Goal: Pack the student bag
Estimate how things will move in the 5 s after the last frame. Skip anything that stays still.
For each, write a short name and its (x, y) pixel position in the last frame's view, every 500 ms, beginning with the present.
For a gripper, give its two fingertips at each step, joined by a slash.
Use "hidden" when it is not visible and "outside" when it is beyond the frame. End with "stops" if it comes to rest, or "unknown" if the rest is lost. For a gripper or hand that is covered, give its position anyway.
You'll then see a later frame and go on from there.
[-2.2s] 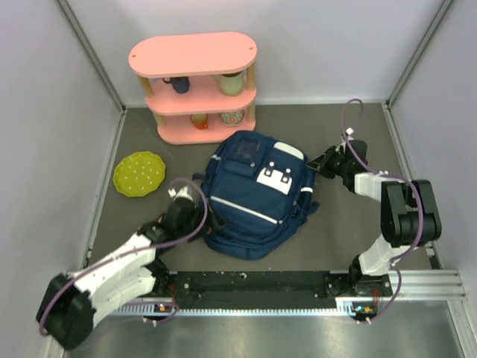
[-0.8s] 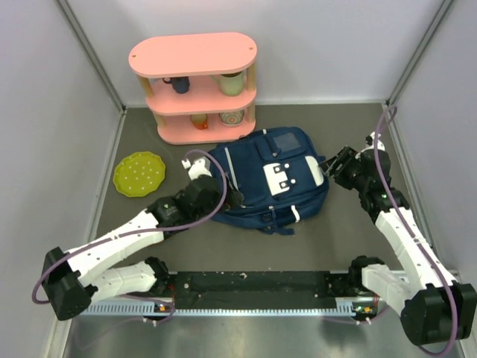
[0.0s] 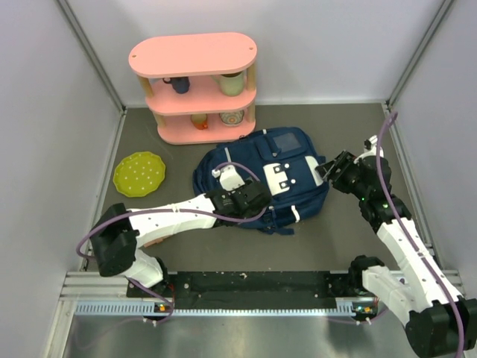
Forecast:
right gripper: (315, 169)/(324, 180) (315, 170)/(324, 181) (314, 172)/(323, 183) (314, 173)/(323, 184) (313, 174)/(322, 185) (312, 175)/(321, 186) stops

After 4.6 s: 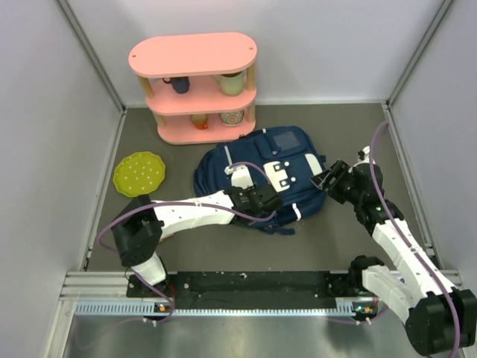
navy blue backpack: (261, 179) (261, 179) (261, 179) (262, 177) (262, 176) (262, 176) (263, 177) (264, 177) (266, 177) (270, 179) (276, 187)
left gripper: (278, 208)/(274, 213) (278, 208)/(274, 213) (277, 208)/(274, 213) (277, 210)/(274, 213) (271, 211)/(268, 214) (254, 215)/(250, 217) (249, 217)/(245, 219) (248, 219)/(244, 221) (244, 221)/(240, 223) (239, 221)/(236, 224) (258, 233)/(255, 235)
right gripper: (311, 178)/(320, 189) (311, 178)/(320, 189) (310, 178)/(320, 189) (310, 179)/(319, 189) (305, 181)/(315, 191) (290, 186)/(302, 196) (268, 194)/(283, 204) (268, 193)/(277, 201) (271, 194)/(279, 200) (281, 194)/(287, 200) (302, 194)/(307, 200)

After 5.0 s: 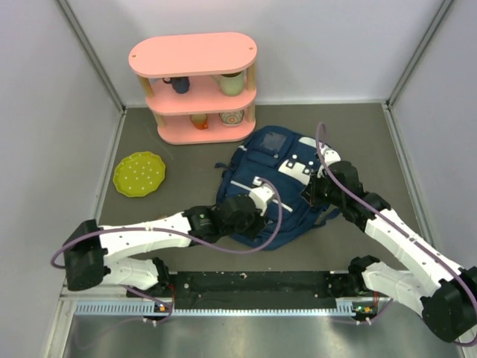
navy blue backpack: (276, 186) (277, 188) (277, 187) (277, 187) (277, 187) (278, 186) (281, 185) (283, 183) (283, 182) stops
left gripper: (258, 233)/(254, 235) (273, 234)/(269, 236) (260, 230)/(256, 233) (250, 227)/(247, 230) (248, 227)/(244, 230) (245, 227)/(242, 229) (242, 217)/(238, 219) (239, 203)/(236, 205) (240, 198)/(236, 200) (238, 186)/(235, 191) (214, 180)/(217, 204)
right gripper: (302, 195)/(306, 201) (307, 190)/(311, 197) (306, 188)/(311, 195) (303, 195)/(310, 202) (298, 205)/(309, 214) (300, 206)/(309, 213) (308, 200)/(314, 207) (311, 196)/(315, 202) (310, 195)/(315, 201) (308, 191)/(313, 197) (305, 173)/(311, 182)

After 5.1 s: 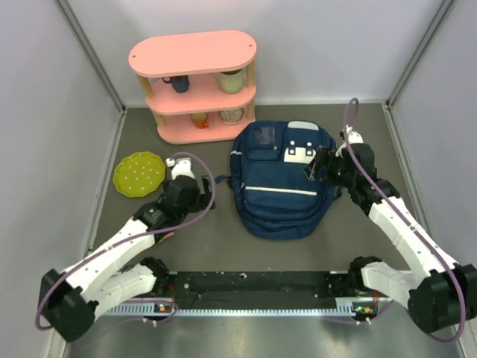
tan leather wallet: (156, 231) (156, 231) (156, 231) (157, 232) (175, 225) (194, 222) (198, 222) (199, 221) stops
left gripper: (208, 179)/(213, 207) (189, 190)/(189, 212) (170, 201)/(164, 218) (160, 212)/(148, 227) (174, 207)/(158, 228) (193, 211)/(176, 227) (196, 213)/(181, 227) (196, 214)/(182, 226) (198, 215)/(186, 225) stops
right gripper: (305, 169)/(310, 179) (283, 180)/(293, 190) (262, 191)/(276, 200) (247, 199)/(265, 207) (242, 203)/(260, 208) (231, 209)/(247, 212) (219, 209)/(232, 211) (209, 209)/(221, 211) (209, 215)/(218, 216) stops

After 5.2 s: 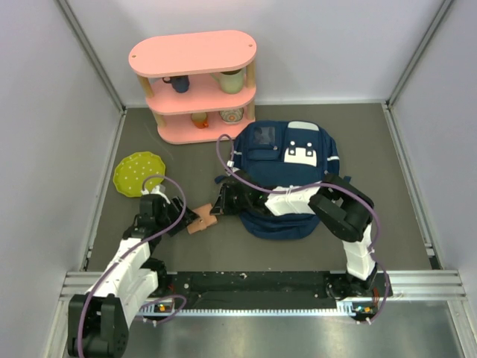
tan leather wallet: (200, 219) (207, 213) (213, 208) (224, 204) (240, 194) (252, 188) (252, 188) (252, 188) (248, 181) (240, 169) (241, 171)
left gripper: (199, 216)/(187, 225) (197, 212)/(186, 222) (195, 208)/(185, 219) (205, 203)/(193, 214) (219, 193)/(207, 203) (236, 187)/(230, 192) (241, 188)/(239, 193) (245, 189)/(247, 193) (244, 185)/(245, 188) (239, 175)/(238, 178) (240, 177)/(240, 180)
right gripper: (210, 213)/(218, 214) (214, 208)/(221, 210) (219, 203)/(224, 206) (229, 199)/(234, 203) (248, 191)/(252, 194) (263, 186)/(265, 190) (263, 186)/(265, 190) (263, 187)/(265, 190) (267, 187)/(275, 195) (269, 186)/(288, 203) (254, 182)/(274, 197)

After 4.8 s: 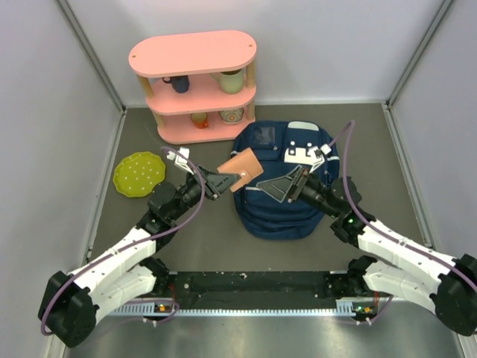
tan leather wallet: (240, 169) (244, 174) (246, 177) (262, 175) (295, 183) (328, 190) (338, 192) (337, 193) stops
left gripper: (239, 175)/(238, 178) (243, 180)/(242, 183) (246, 183)/(244, 186) (250, 187)/(244, 194) (265, 200)/(257, 207) (280, 213)/(270, 220) (286, 216)/(274, 223) (286, 211)/(272, 218) (287, 205)/(272, 214) stops
right gripper: (256, 184)/(279, 201) (250, 177)/(262, 187) (252, 174)/(258, 181) (266, 173)/(271, 178) (298, 181)/(302, 186) (330, 190)/(333, 194) (340, 192)/(342, 197) stops

